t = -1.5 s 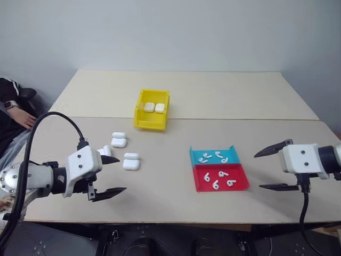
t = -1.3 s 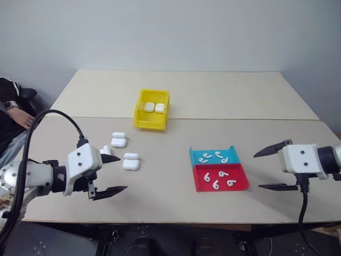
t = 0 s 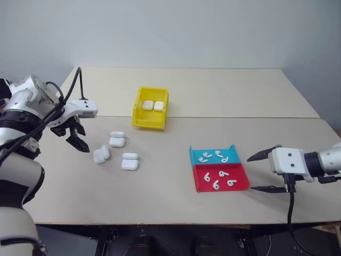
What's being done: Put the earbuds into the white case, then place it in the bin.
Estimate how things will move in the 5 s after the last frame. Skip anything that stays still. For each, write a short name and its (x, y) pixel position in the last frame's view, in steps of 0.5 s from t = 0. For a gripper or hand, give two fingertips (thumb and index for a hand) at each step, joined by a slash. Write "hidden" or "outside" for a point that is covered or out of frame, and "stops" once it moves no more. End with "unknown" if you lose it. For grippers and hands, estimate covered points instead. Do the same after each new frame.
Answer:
white earbud case: (103, 154) (103, 154) (103, 154) (103, 154) (103, 154) (103, 154) (125, 149) (153, 161) (161, 174) (162, 176) (161, 178)
left gripper: (85, 135)/(90, 152) (91, 142)/(94, 159) (96, 149)/(98, 166) (99, 149)/(101, 167) (100, 149)/(102, 166) (100, 148)/(102, 164) (125, 142)/(128, 163) (151, 153)/(162, 173) (161, 164)/(168, 186) (161, 165)/(168, 187) (161, 167)/(168, 189)
right gripper: (247, 161)/(250, 188) (247, 161)/(251, 188) (248, 161)/(251, 188) (249, 160)/(252, 187) (249, 160)/(252, 187) (250, 160)/(253, 187) (250, 152)/(256, 181) (231, 166)/(241, 186) (229, 173)/(236, 186) (228, 175)/(233, 186) (228, 177)/(233, 187)

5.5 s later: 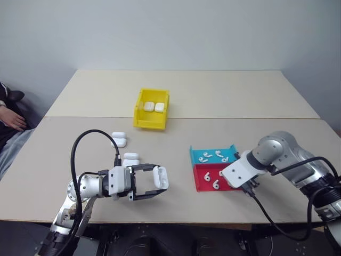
white earbud case: (160, 178) (161, 178) (161, 179) (166, 172) (177, 156) (192, 152) (191, 155) (187, 159) (183, 163) (166, 178) (164, 183)
white earbud: (231, 183) hidden hidden hidden (223, 112) (203, 133) (194, 143) (190, 150) (187, 156) (170, 171) (167, 178)
left gripper: (160, 167)/(167, 189) (161, 168)/(167, 190) (161, 168)/(167, 191) (165, 161)/(173, 185) (175, 144)/(186, 172) (190, 139)/(201, 170) (189, 142)/(199, 174) (185, 147)/(194, 177) (181, 151)/(189, 180) (166, 166)/(170, 190) (164, 173)/(168, 196)
right gripper: (228, 178)/(232, 187) (228, 179)/(232, 186) (228, 180)/(231, 185) (226, 160)/(227, 166) (221, 107)/(218, 117) (201, 126)/(199, 138) (192, 136)/(190, 148) (196, 137)/(194, 152) (201, 138)/(197, 156) (215, 133)/(214, 150) (213, 138)/(214, 150)
human hand: (25, 119)/(26, 124) (21, 113)/(20, 119) (17, 107)/(14, 114) (19, 102)/(18, 106) (22, 98)/(27, 98) (21, 100)/(26, 99) (20, 102)/(26, 101) (14, 99)/(19, 98) (8, 96)/(13, 94) (3, 97)/(8, 95) (10, 103)/(16, 100)

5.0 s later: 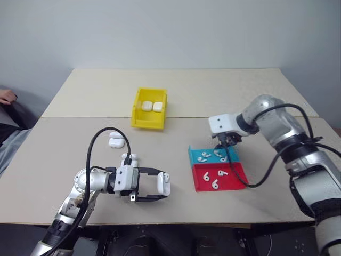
white earbud case: (164, 183) (164, 184) (165, 184) (165, 183) (165, 183) (165, 183) (164, 183) (164, 183) (165, 182) (182, 149) (191, 145)
white earbud: (167, 178) (166, 178) (167, 178) (168, 177) (168, 177) (167, 178) (167, 177) (167, 177) (167, 175) (185, 143) (195, 139)
white earbud: (219, 155) (219, 155) (219, 155) (219, 155) (219, 155) (219, 155) (219, 155) (215, 154) hidden (230, 94) (213, 121)
left gripper: (164, 173)/(168, 196) (164, 173)/(168, 196) (165, 173)/(169, 197) (165, 172)/(169, 196) (165, 172)/(169, 196) (165, 172)/(168, 196) (164, 172)/(168, 196) (164, 172)/(168, 196) (165, 171)/(169, 194) (180, 139)/(188, 165) (189, 133)/(197, 162)
right gripper: (213, 138)/(214, 150) (215, 146)/(214, 154) (216, 148)/(215, 157) (216, 149)/(215, 158) (216, 150)/(215, 158) (216, 150)/(215, 157) (215, 150)/(214, 157) (214, 151)/(214, 156) (210, 134)/(209, 139) (226, 94)/(227, 99) (213, 111)/(210, 122)
human hand: (10, 103)/(16, 100) (9, 105)/(15, 100) (9, 105)/(15, 100) (8, 105)/(14, 101) (6, 107)/(12, 103) (5, 108)/(9, 105) (4, 108)/(8, 105) (3, 109)/(6, 105) (4, 108)/(7, 103) (8, 107)/(15, 103) (9, 109)/(16, 104)

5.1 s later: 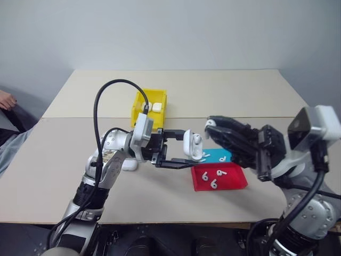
white earbud case: (193, 145) (193, 145) (192, 145) (192, 144) (192, 145) (197, 145) (203, 146) (205, 146) (195, 132) (163, 85) (157, 107)
white earbud: (209, 127) (202, 136) (198, 142) (196, 147) (196, 151) (201, 151) (207, 152) (210, 152) hidden hidden hidden
left gripper: (191, 133)/(199, 163) (191, 133)/(199, 163) (190, 133)/(199, 163) (190, 133)/(199, 163) (190, 134)/(198, 163) (194, 134)/(203, 162) (199, 135)/(209, 160) (201, 135)/(210, 160) (192, 123)/(200, 144) (156, 82)/(171, 91) (149, 96)/(170, 101)
right gripper: (208, 117)/(205, 129) (201, 128)/(198, 139) (197, 135)/(194, 145) (194, 140)/(191, 151) (193, 141)/(189, 158) (191, 139)/(185, 154) (187, 140)/(185, 146) (189, 140)/(188, 143) (200, 136)/(199, 139) (213, 123)/(213, 126) (215, 129)/(214, 132)

